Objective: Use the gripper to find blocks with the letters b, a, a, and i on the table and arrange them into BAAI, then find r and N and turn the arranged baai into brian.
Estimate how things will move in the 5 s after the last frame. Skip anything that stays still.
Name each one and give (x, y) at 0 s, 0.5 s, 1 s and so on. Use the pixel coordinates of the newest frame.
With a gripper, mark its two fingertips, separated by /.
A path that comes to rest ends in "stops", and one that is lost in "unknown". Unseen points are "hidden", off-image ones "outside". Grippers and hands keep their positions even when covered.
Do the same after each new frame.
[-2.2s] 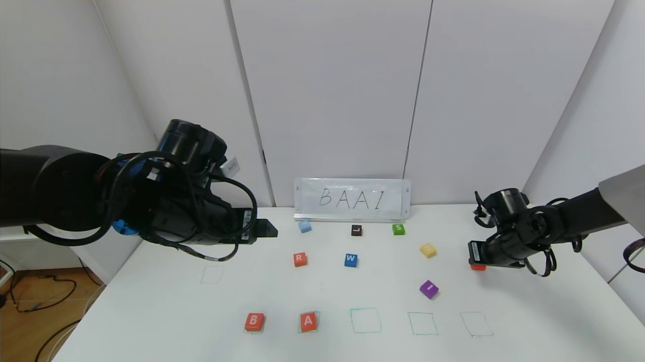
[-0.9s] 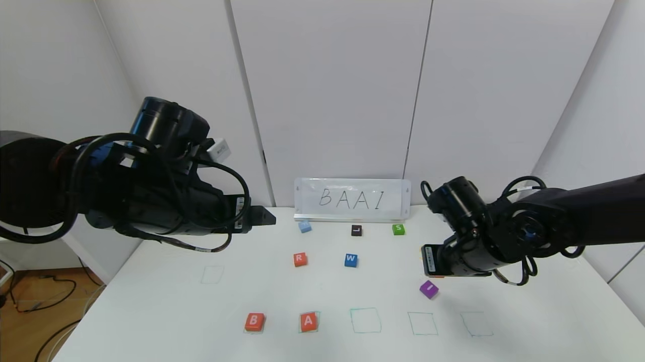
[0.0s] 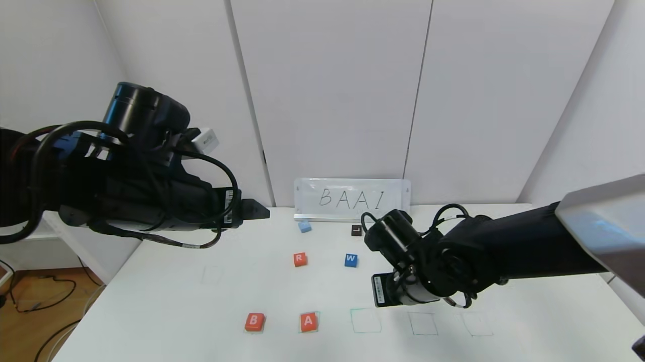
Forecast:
robot's right gripper: (385, 299)/(399, 297) (369, 310)/(382, 308) (361, 323)/(375, 320) (358, 322)/(371, 321) (359, 323)/(372, 322) (351, 322)/(382, 320) (353, 317)/(395, 315) (367, 310)/(413, 303) (398, 303)/(438, 288) (414, 299)/(448, 280) (414, 305)/(443, 283)

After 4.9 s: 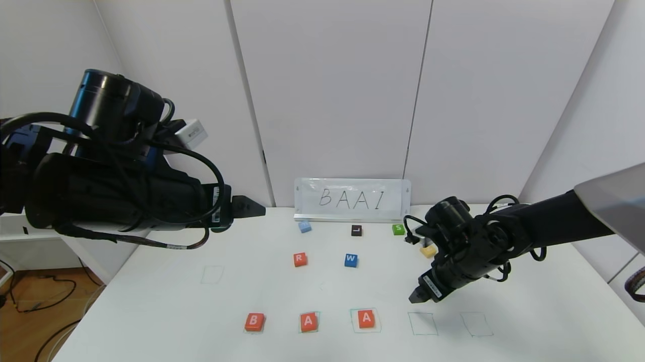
purple letter I block: hidden hidden hidden (426, 291) (426, 291) (426, 294) (429, 305) (429, 317) (425, 320) stops
robot's left gripper: (207, 215)/(262, 212) (207, 215)/(262, 212) (208, 216)/(263, 213) (210, 218)/(264, 216) (211, 219)/(265, 217) (210, 219)/(264, 217) (209, 218)/(263, 217) (208, 220)/(263, 220) (209, 223)/(263, 225) stops
robot's right gripper: (413, 303)/(444, 282) (416, 308)/(444, 286) (416, 307)/(440, 287) (425, 300)/(432, 294) (425, 300)/(432, 294) (427, 304)/(433, 295) (431, 317)/(431, 304) (436, 330)/(433, 316) (431, 334)/(427, 319) stops

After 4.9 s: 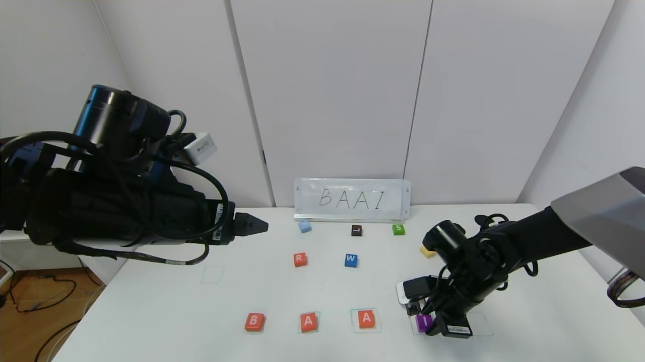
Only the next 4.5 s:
robot's left gripper: (210, 225)/(264, 227) (210, 225)/(265, 227) (210, 225)/(264, 227) (208, 225)/(263, 228) (159, 235)/(221, 237) (68, 222)/(144, 217) outside outside stops
robot's right gripper: (430, 336)/(426, 322) (433, 346)/(424, 312) (426, 343)/(423, 300) (399, 285)/(432, 269) (445, 237)/(489, 232) (557, 208)/(622, 204) outside outside stops

